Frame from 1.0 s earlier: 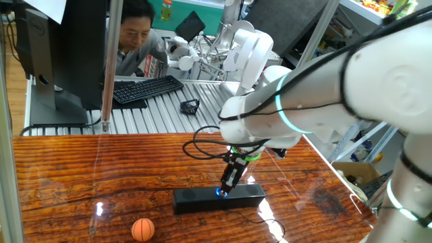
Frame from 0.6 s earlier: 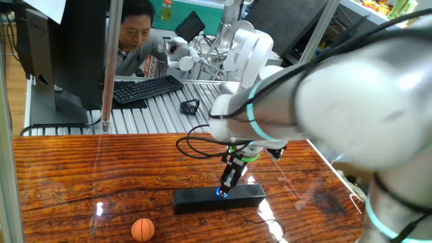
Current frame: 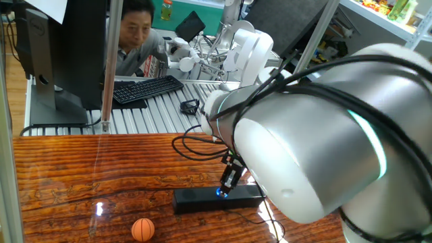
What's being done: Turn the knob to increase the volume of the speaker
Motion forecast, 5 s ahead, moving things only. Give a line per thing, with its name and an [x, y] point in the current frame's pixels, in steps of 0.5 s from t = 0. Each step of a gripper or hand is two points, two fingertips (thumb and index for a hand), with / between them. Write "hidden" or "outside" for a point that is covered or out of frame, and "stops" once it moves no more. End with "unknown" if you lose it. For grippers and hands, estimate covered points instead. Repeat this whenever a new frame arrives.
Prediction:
gripper: [225, 188]/[223, 193] [224, 188]/[223, 193] [224, 188]/[223, 193] [225, 188]/[223, 195] [225, 184]/[222, 198] [224, 183]/[223, 198] [222, 185]/[223, 196] [222, 185]/[223, 195] [221, 184]/[224, 194] [220, 182]/[226, 193] [219, 180]/[231, 193]

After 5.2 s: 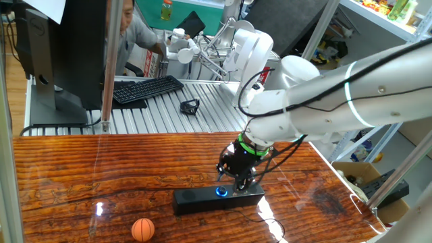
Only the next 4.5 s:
human hand on the left: outside outside outside outside outside outside outside outside [149, 66]/[154, 64] [160, 77]/[169, 75]
human hand on the right: [164, 53]/[169, 47] [167, 47]/[171, 40] [168, 46]/[172, 39] [168, 45]/[173, 39] [170, 42]/[175, 36] stops
gripper: [219, 181]/[232, 193] [216, 185]/[227, 190] [218, 188]/[229, 190] [219, 190]/[230, 189] [223, 189]/[234, 187] [224, 188]/[235, 186] [226, 188]/[235, 186] [230, 187]/[230, 187] stops

